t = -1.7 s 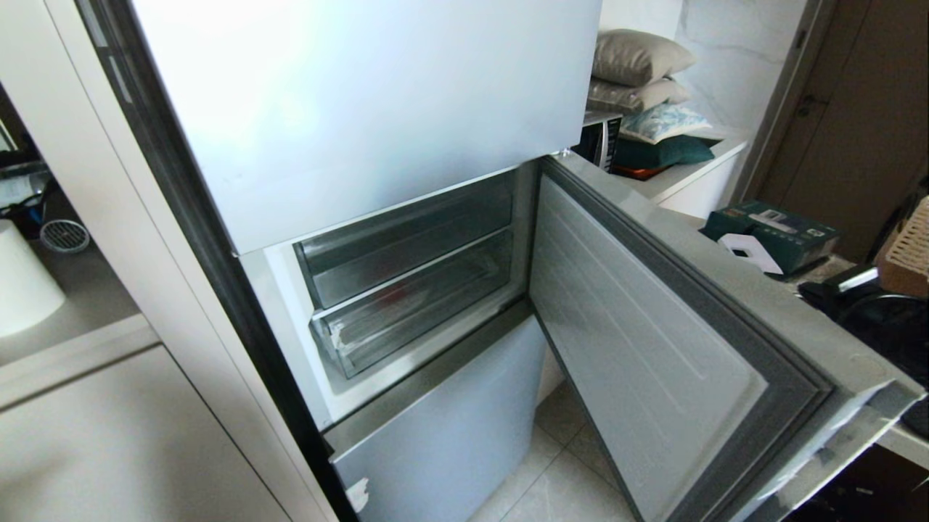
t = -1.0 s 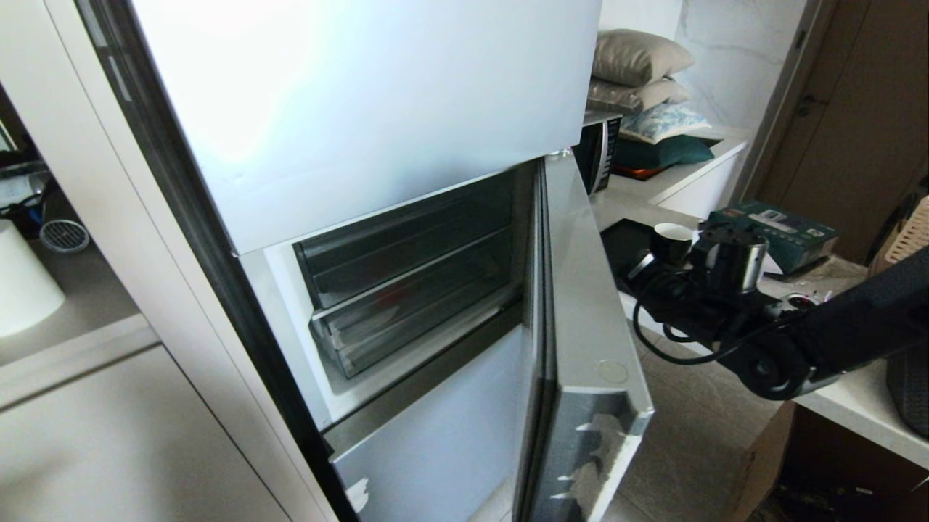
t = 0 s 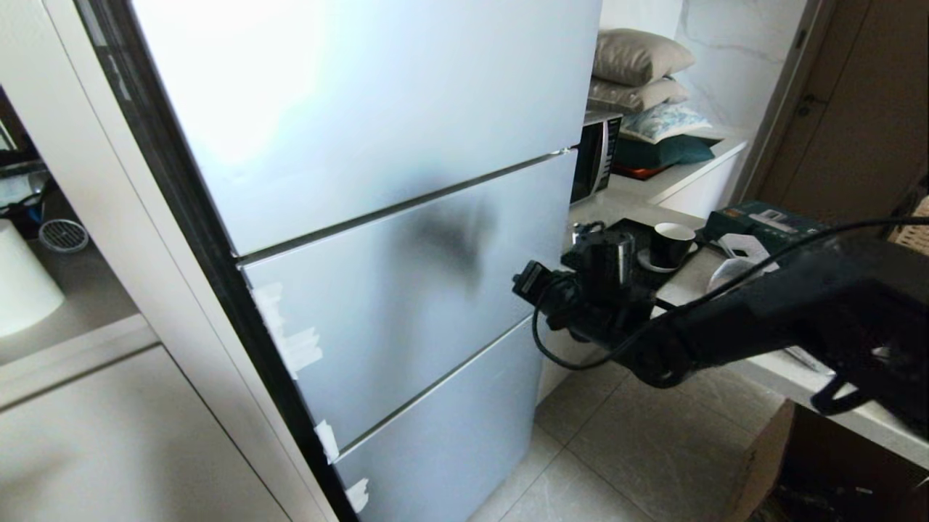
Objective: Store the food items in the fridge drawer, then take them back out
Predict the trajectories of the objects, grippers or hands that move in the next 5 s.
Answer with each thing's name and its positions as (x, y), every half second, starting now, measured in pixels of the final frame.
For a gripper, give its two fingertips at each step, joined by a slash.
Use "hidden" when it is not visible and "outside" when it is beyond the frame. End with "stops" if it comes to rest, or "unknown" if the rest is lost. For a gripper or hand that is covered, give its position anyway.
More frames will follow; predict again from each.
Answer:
robot's left gripper: outside outside outside outside outside outside outside (62, 422)/(65, 421) (173, 316)/(174, 314) (220, 299)/(222, 297) (263, 297)/(264, 295)
robot's right gripper: (515, 278)/(516, 278) (667, 265)/(669, 265) (915, 469)/(916, 468) (817, 479)/(817, 478) outside stops

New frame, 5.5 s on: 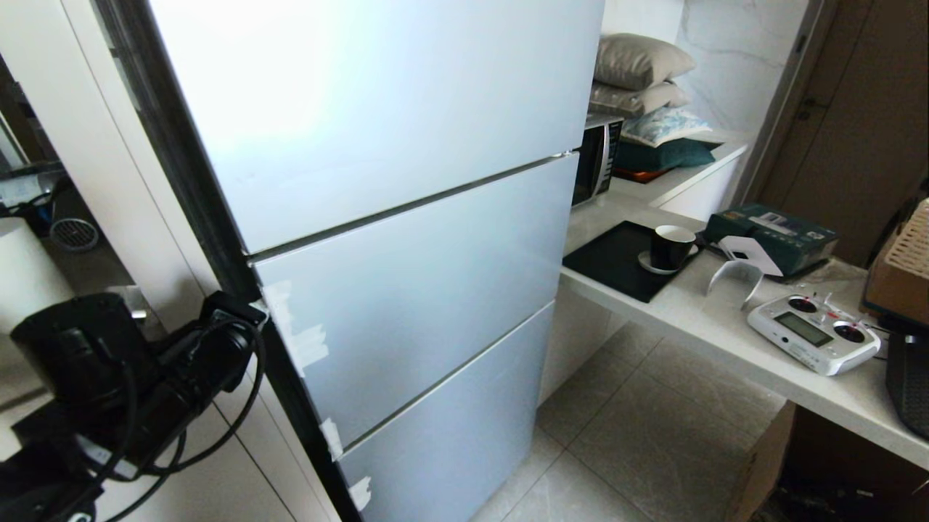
silver middle fridge door: (424, 294) (486, 318) (549, 341) (609, 361) (650, 337) (691, 313) (726, 294) (724, 302) stops
robot's left gripper: (292, 302)/(294, 300) (307, 319)/(308, 318) (318, 368)/(319, 367) (215, 412)/(216, 412) (63, 492)/(66, 493) outside outside outside stops
robot's right gripper: outside outside outside outside outside outside outside outside (912, 407)/(914, 407) (836, 333)/(838, 333) (857, 323)/(859, 324)

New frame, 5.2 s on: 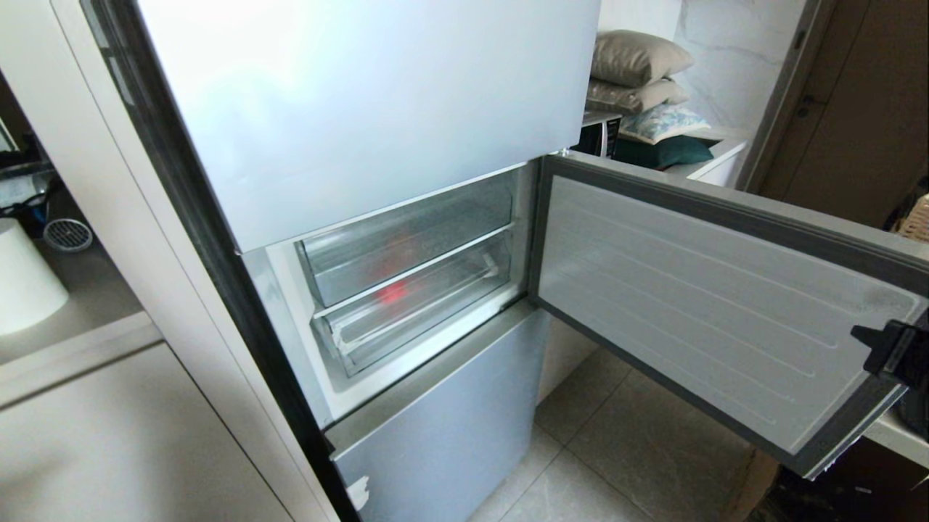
silver middle fridge door: (724, 303) (726, 298) (728, 293) (729, 291) (729, 291) (731, 279) (735, 258) (739, 238) (774, 242) (827, 253) (885, 295)
clear plastic fridge drawer: (417, 303) (417, 303) (417, 303) (417, 303) (417, 303) (414, 293) (410, 276) (407, 259) (444, 250) (514, 244) (661, 263)
red apple: (392, 293) (392, 293) (392, 293) (392, 293) (392, 293) (390, 283) (386, 268) (382, 252) (416, 242) (480, 235) (606, 247)
small orange-red fruit: (402, 274) (402, 274) (402, 274) (402, 274) (402, 274) (401, 265) (399, 249) (396, 233) (430, 225) (494, 219) (623, 233)
robot's right gripper: (863, 332)/(865, 333) (906, 389)/(908, 390) outside outside outside outside stops

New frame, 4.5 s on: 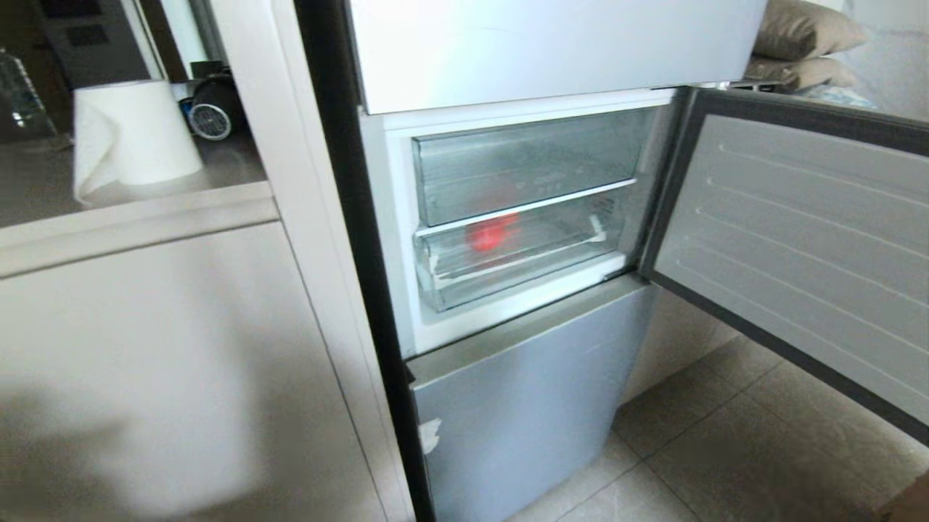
silver middle fridge door: (833, 254) (889, 298) hidden hidden hidden hidden hidden hidden hidden hidden hidden
clear plastic fridge drawer: (523, 244) (671, 264) (792, 296) (830, 312) stops
red apple: (488, 235) (614, 248) (744, 269) (798, 281) stops
small orange-red fruit: (502, 219) (632, 234) (766, 255) (823, 266) stops
robot's right gripper: outside outside outside outside (789, 424)/(825, 416) (737, 317)/(797, 315) (733, 314)/(805, 317) (731, 301)/(808, 306) (731, 291)/(809, 297) (744, 294)/(783, 297) (738, 295)/(740, 295)

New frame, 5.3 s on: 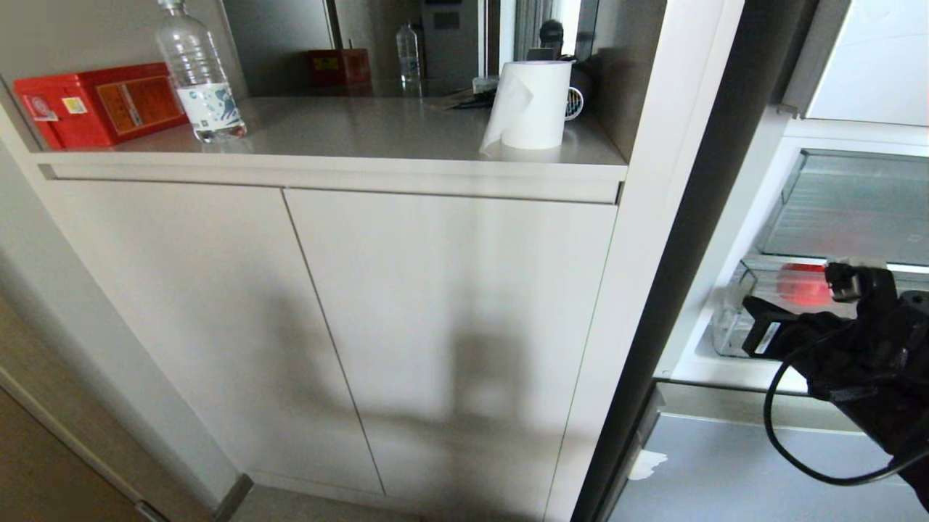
clear plastic fridge drawer: (835, 316) (844, 330) (845, 331) (845, 331) (845, 331) (847, 335) (854, 349) (860, 363) (871, 386) stops
red apple: (806, 284) (825, 301) (826, 302) (826, 302) (826, 302) (833, 309) (853, 331) (870, 349) (899, 383) stops
small orange-red fruit: (832, 268) (852, 275) (853, 276) (853, 276) (853, 276) hidden (877, 292) (894, 308) (920, 334) stops
robot's right gripper: (747, 300)/(749, 300) (809, 321)/(812, 322) (828, 314)/(888, 321) (833, 268)/(922, 277) (800, 271)/(891, 277) (787, 281)/(878, 281) (810, 326)/(903, 324) (830, 349)/(922, 352) (852, 389)/outside (881, 375)/(925, 378) (920, 349)/(922, 350)

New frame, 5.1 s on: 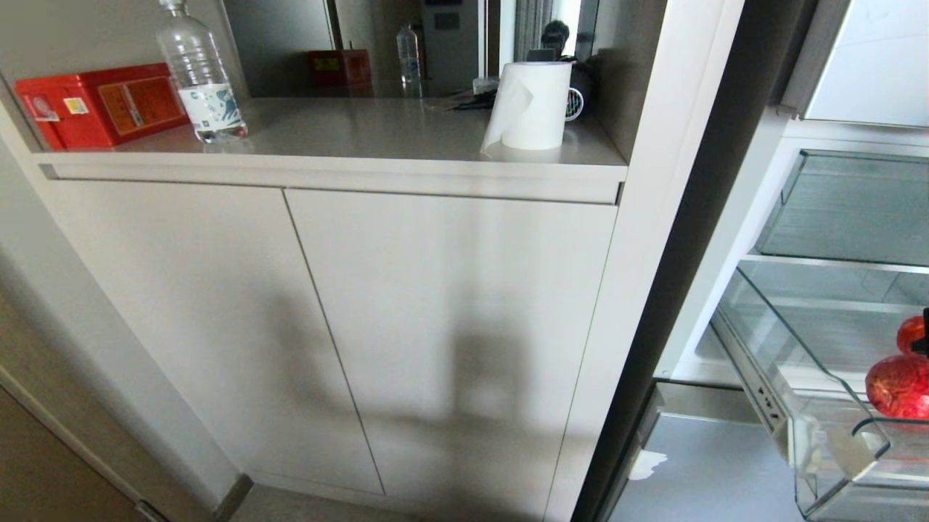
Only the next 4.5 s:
red apple: (903, 387) (903, 387) (903, 387) (905, 391) (905, 398) (875, 397) (838, 395) (839, 408) stops
robot's right gripper: (924, 350)/(926, 350) (917, 346)/outside (886, 352)/outside (872, 363)/outside (891, 362)/(925, 369) (928, 340)/outside (876, 340)/outside (839, 351)/(907, 370) (831, 366)/(908, 386) (813, 387)/(889, 404)

